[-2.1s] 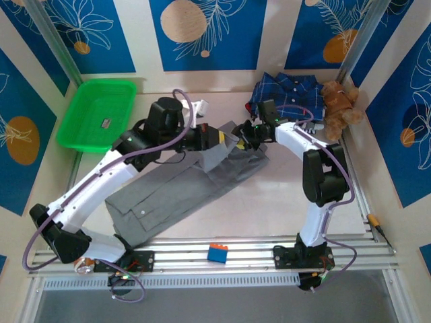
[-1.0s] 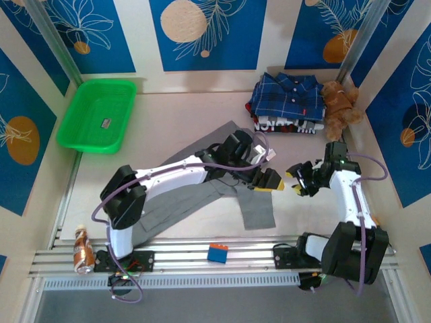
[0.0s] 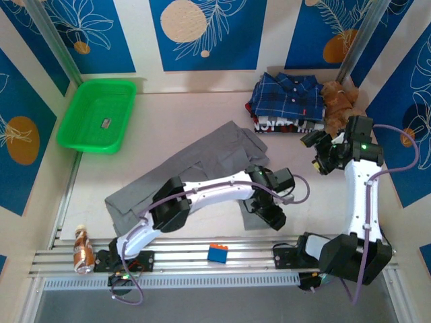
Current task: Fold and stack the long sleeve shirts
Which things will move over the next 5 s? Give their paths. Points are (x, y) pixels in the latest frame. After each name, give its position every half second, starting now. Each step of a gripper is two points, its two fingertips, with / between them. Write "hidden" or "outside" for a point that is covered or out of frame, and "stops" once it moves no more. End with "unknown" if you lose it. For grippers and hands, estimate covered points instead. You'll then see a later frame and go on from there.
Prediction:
robot's left gripper: (266, 220)/(277, 229) (260, 220)/(268, 227) (269, 213)/(270, 214) (293, 196)/(294, 196) (277, 212)/(277, 212) (271, 221)/(271, 221) (258, 181)/(258, 181) (182, 149)/(183, 149) (163, 161)/(164, 160) (126, 194)/(143, 181) (161, 168)/(181, 166)
robot's right gripper: (303, 143)/(313, 161) (297, 140)/(305, 158) (295, 138)/(304, 155) (304, 124)/(312, 142) (304, 130)/(311, 148) (303, 131)/(310, 149) (298, 132)/(305, 150) (262, 142)/(273, 157) (226, 150)/(240, 159) (208, 156)/(223, 162) (210, 159)/(225, 164)

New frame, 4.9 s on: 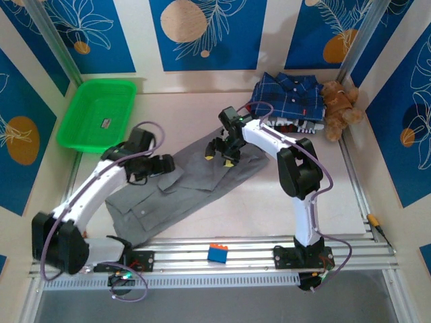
robot's left gripper: (150, 173)/(170, 167) (176, 167)/(188, 171) (133, 166)/(148, 169) (141, 159)/(161, 159) (171, 167)/(188, 175) (152, 162)/(166, 170) (131, 163)/(150, 166) (140, 167)/(154, 166) (144, 167)/(154, 166) (147, 163)/(149, 163) (140, 168)/(142, 167)
robot's right gripper: (209, 159)/(224, 164) (211, 158)/(225, 164) (213, 161)/(226, 167) (213, 158)/(227, 164) (212, 154)/(226, 160) (213, 155)/(227, 161) (213, 156)/(227, 161) (203, 156)/(219, 159) (203, 158)/(218, 160) (202, 156)/(218, 159) (202, 151)/(217, 155)

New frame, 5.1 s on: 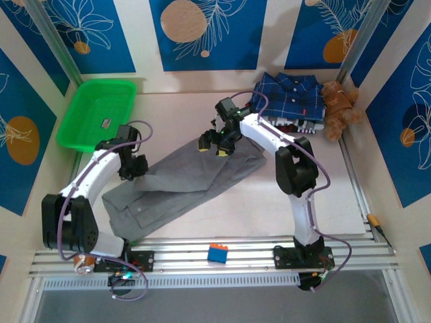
robot's left gripper: (139, 173)/(141, 173) (134, 189)/(136, 188) (130, 191)/(138, 190) (161, 179)/(170, 177) (145, 197)/(153, 195) (131, 194)/(147, 187) (132, 196)/(145, 190) (132, 198)/(142, 193) (135, 193)/(138, 192) (124, 191)/(126, 190) (121, 197)/(123, 196)
robot's right gripper: (201, 150)/(217, 154) (204, 154)/(218, 158) (204, 154)/(219, 158) (208, 153)/(223, 157) (216, 150)/(231, 154) (217, 148)/(232, 152) (218, 149)/(232, 153) (218, 150)/(233, 154) (218, 150)/(233, 154) (220, 149)/(234, 154) (219, 145)/(233, 150)

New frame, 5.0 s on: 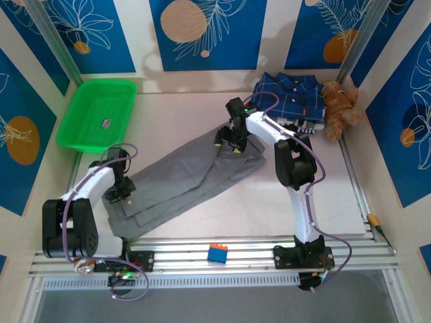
gray long sleeve shirt: (182, 178) (182, 178) (182, 178) (183, 177) (184, 177) (184, 177) (184, 177) (184, 173) (186, 166) (189, 162) (193, 160)
robot's left gripper: (121, 197)/(123, 196) (114, 197)/(127, 190) (144, 179)/(151, 176) (146, 200)/(152, 197) (146, 202)/(155, 197) (139, 193)/(149, 187) (133, 201)/(142, 195) (136, 204)/(145, 197) (151, 208)/(159, 199) (182, 201)/(191, 192) (156, 193)/(170, 181)
robot's right gripper: (219, 145)/(233, 150) (220, 140)/(233, 145) (215, 130)/(217, 131) (224, 138)/(225, 139) (228, 132)/(230, 133) (212, 135)/(214, 136) (209, 162)/(212, 163) (205, 154)/(209, 156) (188, 135)/(195, 140) (187, 116)/(195, 124) (181, 130)/(195, 138)

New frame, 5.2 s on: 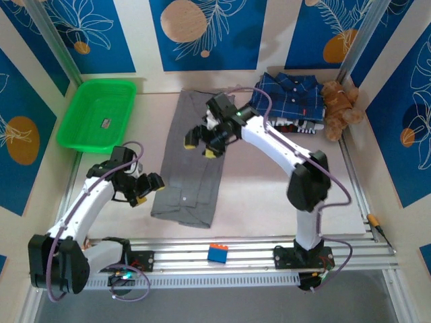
gray long sleeve shirt: (194, 159) (194, 159) (194, 159) (194, 159) (195, 151) (197, 142) (198, 137) (198, 134) (199, 133) (204, 132) (204, 132)
robot's left gripper: (146, 199)/(162, 188) (150, 210)/(163, 202) (153, 211)/(162, 205) (160, 209)/(160, 209) (162, 188)/(162, 188) (164, 159)/(165, 158) (166, 142)/(166, 141) (171, 135)/(171, 134) (175, 135)/(176, 135) (164, 118)/(171, 107) (163, 138)/(171, 129)
robot's right gripper: (187, 147)/(203, 154) (204, 212)/(219, 215) (203, 215)/(215, 219) (207, 218)/(208, 218) (207, 205)/(207, 205) (211, 173)/(211, 173) (214, 147)/(214, 148) (217, 143)/(218, 143) (220, 145)/(220, 145) (219, 125)/(227, 133) (221, 124)/(227, 129)

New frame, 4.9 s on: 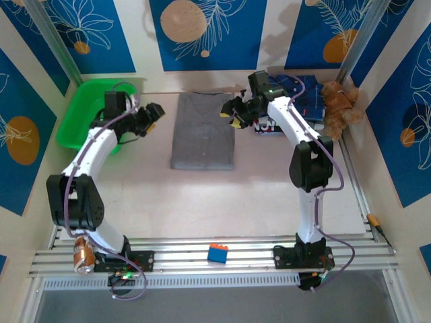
gray long sleeve shirt: (204, 132) (204, 132) (203, 136) (197, 151) (193, 154) (189, 157) (187, 158) (187, 158) (186, 158) (180, 160) (163, 167)
robot's left gripper: (156, 125)/(165, 114) (184, 155)/(188, 151) (175, 164)/(179, 161) (160, 150)/(165, 148) (136, 130)/(148, 119) (138, 187)/(147, 174) (141, 190)/(147, 180) (141, 188)/(147, 179) (148, 178)/(151, 173) (137, 170)/(138, 169) (115, 159)/(116, 159)
robot's right gripper: (221, 116)/(230, 123) (216, 154)/(219, 155) (214, 160)/(217, 161) (175, 181)/(178, 184) (161, 173)/(167, 182) (178, 143)/(179, 143) (183, 158)/(183, 158) (182, 160)/(182, 160) (182, 160)/(182, 160) (186, 160)/(186, 160) (173, 176)/(173, 176)

